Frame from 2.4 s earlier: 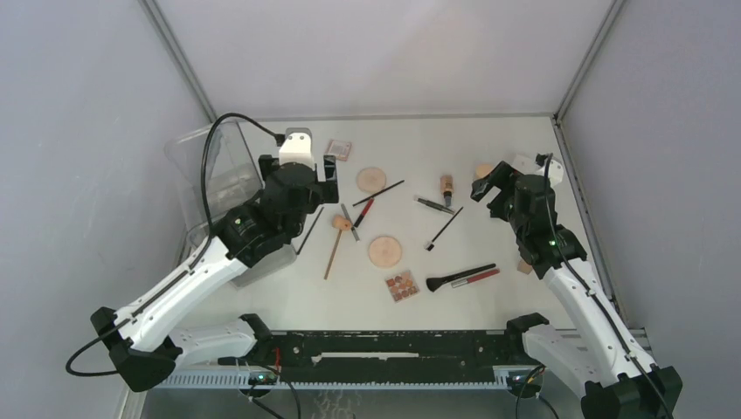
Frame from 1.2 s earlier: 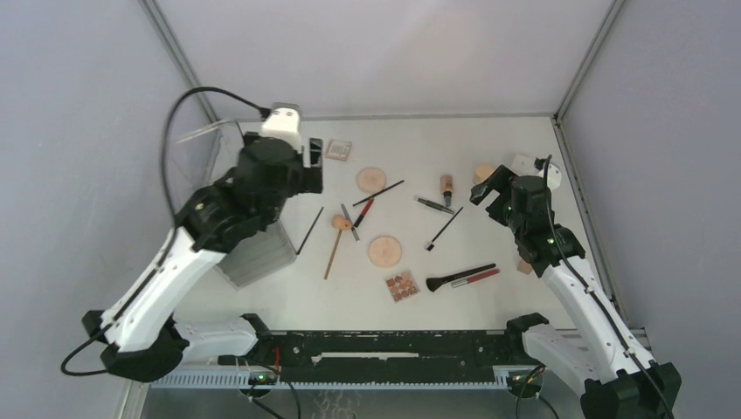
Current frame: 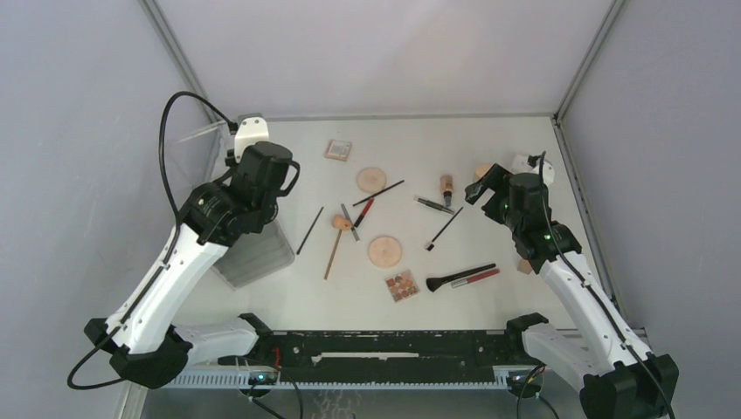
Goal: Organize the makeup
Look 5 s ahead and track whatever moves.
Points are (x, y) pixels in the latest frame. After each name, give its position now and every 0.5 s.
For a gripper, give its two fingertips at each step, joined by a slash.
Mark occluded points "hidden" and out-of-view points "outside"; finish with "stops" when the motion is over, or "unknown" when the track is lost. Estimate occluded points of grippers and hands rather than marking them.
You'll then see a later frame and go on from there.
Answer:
clear acrylic makeup organizer: (227, 203) (227, 203) (220, 187) (238, 172) (250, 162) (250, 162) (250, 162) (250, 162) (250, 162) (251, 161) (253, 150)
robot's left gripper: (250, 176)/(263, 174) (255, 176)/(255, 176) (248, 154)/(248, 154) (283, 112)/(294, 111) (249, 120)/(288, 128) (262, 155)/(284, 162) (255, 154)/(281, 161) (259, 151)/(271, 154) (256, 151)/(268, 154) (265, 153)/(265, 153) (274, 137)/(274, 137)

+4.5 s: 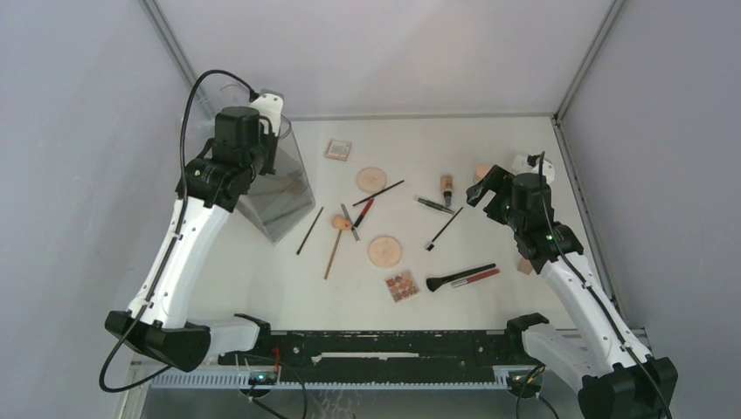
clear acrylic makeup organizer: (251, 161) (253, 149) (255, 137) (255, 137) (255, 137) (255, 137) (255, 137) (253, 141) (251, 159) stops
robot's left gripper: (265, 152)/(265, 152) (275, 134)/(275, 134) (286, 102)/(287, 102) (232, 76)/(268, 76) (165, 119)/(200, 108) (172, 119)/(197, 109) (182, 111)/(185, 110) (188, 128)/(188, 128) (193, 167)/(201, 164) (235, 147)/(255, 145) (242, 187)/(270, 190)
robot's right gripper: (471, 190)/(498, 205) (471, 191)/(499, 206) (475, 194)/(503, 209) (472, 194)/(499, 209) (467, 193)/(494, 207) (463, 194)/(490, 207) (461, 196)/(488, 208) (458, 197)/(485, 210) (454, 199)/(480, 211) (451, 200)/(478, 211) (437, 199)/(464, 206)

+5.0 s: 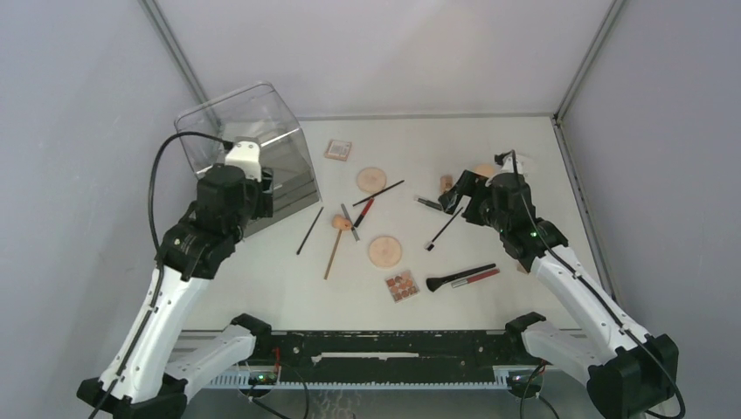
clear acrylic makeup organizer: (251, 159) (252, 158) (263, 156) (274, 153) stops
robot's left gripper: (241, 188)/(268, 190) (164, 137)/(202, 123) (190, 170)/(216, 153) (241, 171)/(266, 160) (213, 160)/(244, 149) (209, 149)/(241, 137) (186, 152)/(222, 138) (187, 166)/(225, 154) (182, 176)/(222, 164) stops
robot's right gripper: (440, 198)/(468, 207) (396, 211)/(418, 212) (401, 210)/(425, 211) (399, 194)/(419, 201) (347, 184)/(350, 186) (314, 182)/(314, 182) (305, 183)/(305, 183) (302, 173)/(302, 173) (304, 163)/(308, 169) (306, 173)/(312, 185) (303, 166)/(307, 178)

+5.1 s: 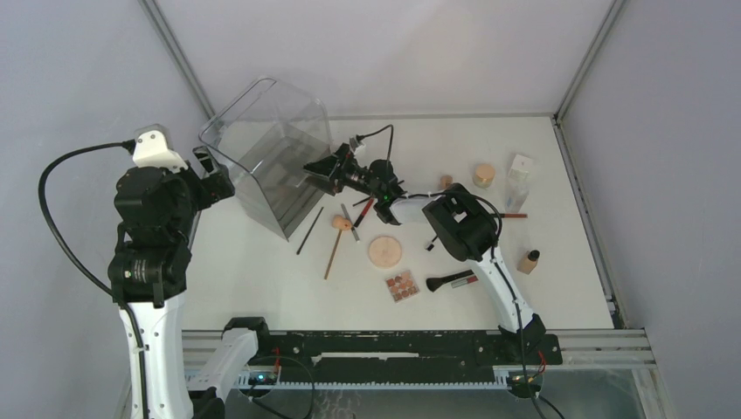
clear acrylic makeup organizer: (276, 153) (276, 153) (272, 150) (267, 147) (267, 144) (267, 143) (267, 141) (267, 140) (263, 135) (257, 131) (252, 128)
robot's left gripper: (185, 178)/(225, 165) (188, 181)/(228, 169) (186, 183)/(226, 171) (183, 186)/(225, 177) (215, 183)/(249, 169) (252, 174)/(270, 159) (249, 148)/(262, 134) (212, 123)/(226, 107) (189, 104)/(202, 85) (175, 92)/(186, 70) (163, 86)/(172, 63)
robot's right gripper: (303, 166)/(307, 177) (304, 163)/(305, 174) (309, 160)/(307, 171) (312, 145)/(306, 153) (312, 142)/(305, 148) (310, 140)/(303, 145) (310, 141)/(303, 146) (313, 150)/(308, 154) (315, 154)/(310, 157) (319, 155)/(314, 157) (322, 151)/(318, 154)

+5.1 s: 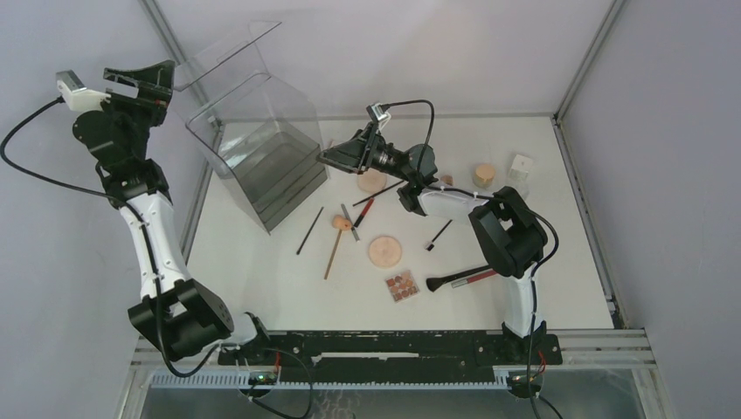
clear acrylic makeup organizer: (251, 127) (245, 123) (241, 122) (237, 120) (233, 116) stops
robot's left gripper: (162, 86)/(170, 62) (154, 78)/(153, 51) (148, 72)/(143, 42) (142, 70)/(136, 38) (122, 49)/(115, 18) (125, 56)/(121, 24) (107, 81)/(115, 45) (130, 115)/(142, 82) (188, 134)/(217, 112) (240, 170)/(278, 160) (240, 182)/(278, 172)
robot's right gripper: (322, 151)/(318, 154) (323, 151)/(319, 155) (322, 151)/(318, 155) (315, 147)/(314, 149) (304, 98)/(327, 89) (305, 122)/(324, 110) (300, 113)/(304, 110) (300, 112)/(300, 112) (305, 126)/(322, 112) (368, 97)/(379, 100) (360, 138)/(367, 142)

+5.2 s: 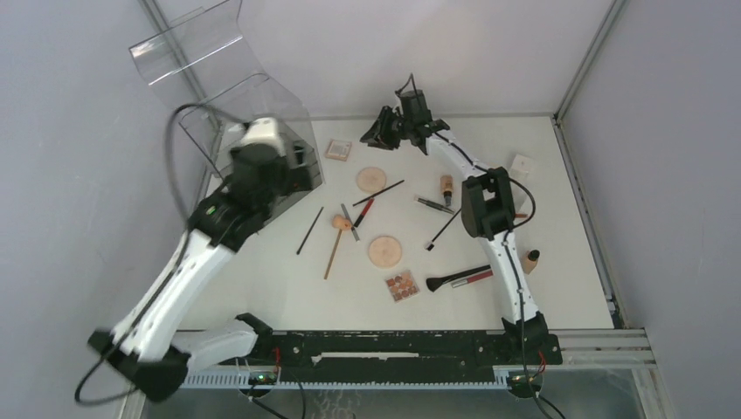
robot's left gripper: (267, 170)/(306, 167) (336, 116)/(369, 119) (347, 120)/(374, 122) (332, 121)/(359, 123) (315, 128)/(341, 129) (308, 126)/(335, 126) (322, 132)/(349, 128) (324, 135)/(349, 128) (329, 141)/(352, 130) (325, 146)/(349, 136) (331, 146)/(358, 142)
robot's right gripper: (365, 138)/(371, 142) (446, 128)/(454, 133) (455, 137)/(465, 141) (443, 144)/(452, 148) (440, 148)/(449, 152) (438, 149)/(448, 154) (434, 153)/(444, 158) stops

